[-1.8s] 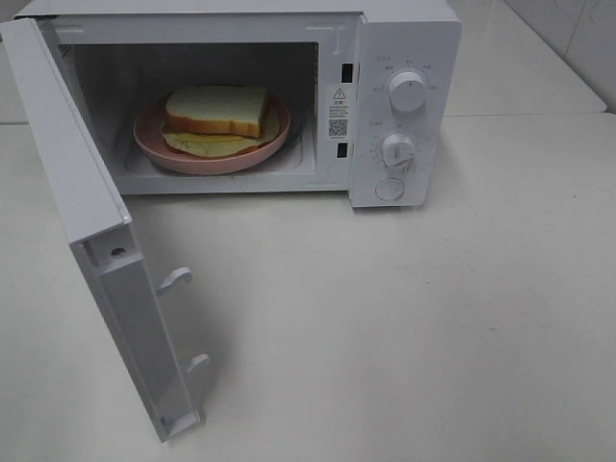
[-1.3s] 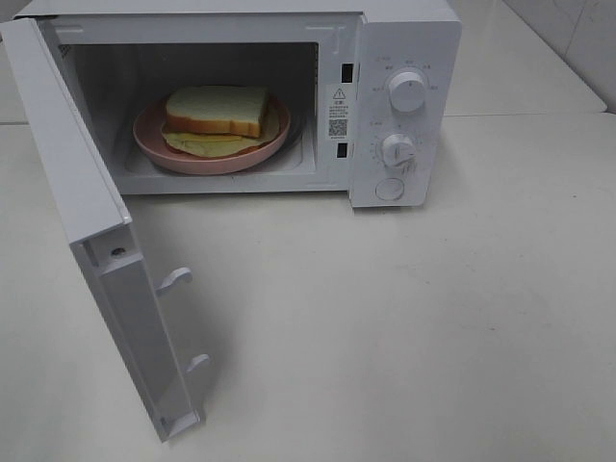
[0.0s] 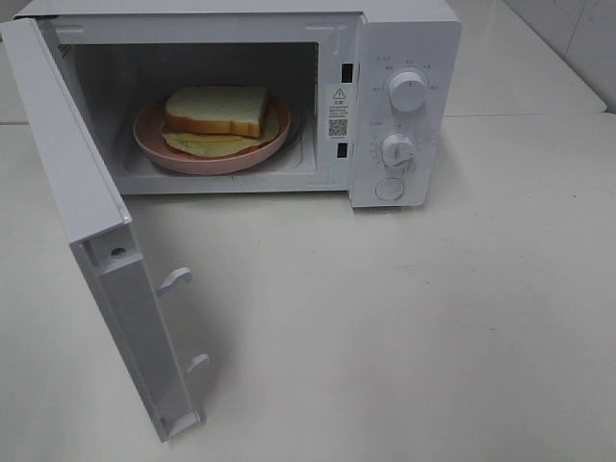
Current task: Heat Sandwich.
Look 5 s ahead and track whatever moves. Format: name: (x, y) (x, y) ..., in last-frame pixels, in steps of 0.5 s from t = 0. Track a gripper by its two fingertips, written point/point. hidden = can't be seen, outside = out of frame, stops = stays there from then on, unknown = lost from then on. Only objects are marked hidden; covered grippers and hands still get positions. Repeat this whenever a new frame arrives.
white microwave door: (96, 218) (96, 218) (96, 218) (96, 218) (96, 218) (96, 218) (108, 211) (128, 201) (149, 185) (171, 160) (192, 136)
left gripper: outside outside outside outside outside outside outside outside (84, 136)/(88, 143) (120, 122)/(124, 129) (156, 108)/(161, 115)

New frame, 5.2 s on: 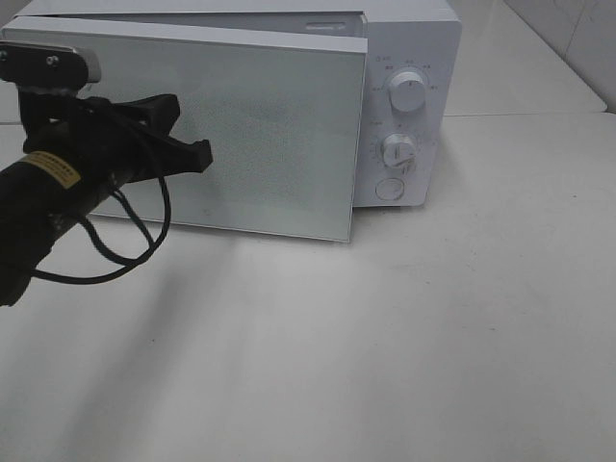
white microwave door: (196, 130) (196, 119) (196, 115) stops
left gripper: (172, 100)/(177, 107) (219, 78)/(224, 84) (263, 76)/(268, 82) (285, 70)/(290, 76) (287, 71)/(292, 77) (261, 86)/(266, 91) (256, 127)/(261, 133) (249, 193)/(250, 201) (194, 222)/(194, 231) outside outside

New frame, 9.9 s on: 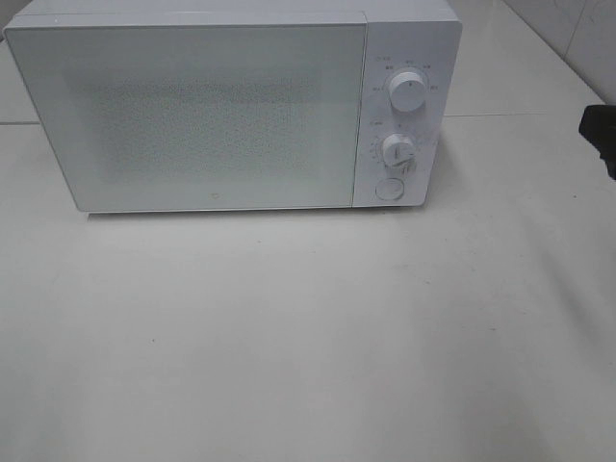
right gripper: (582, 123)/(589, 112) (567, 154)/(610, 146) (488, 169)/(576, 164) (422, 174)/(505, 171) (388, 163)/(457, 161) (372, 150)/(437, 149) (365, 147)/(426, 146) (371, 148)/(422, 147) (377, 148)/(417, 148) (381, 147)/(414, 149) (382, 144)/(413, 153)

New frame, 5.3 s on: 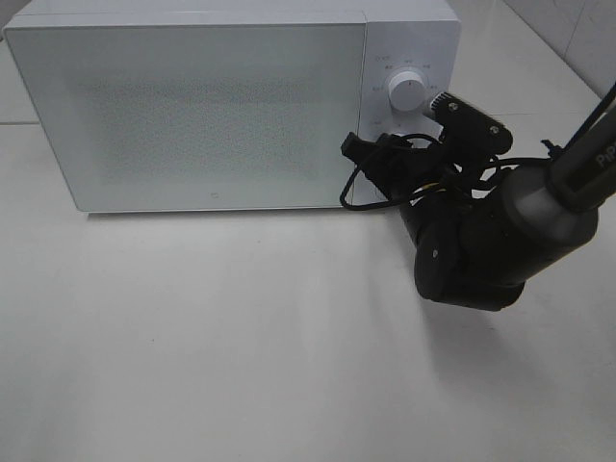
right gripper: (384, 141)/(412, 157) (390, 136)/(405, 163) (396, 135)/(399, 164) (399, 134)/(396, 165) (399, 134)/(396, 165) (398, 131)/(395, 170) (395, 123)/(393, 180) (391, 122)/(390, 196) (384, 155)/(384, 224) (365, 182)/(367, 215) (346, 208)/(350, 207)

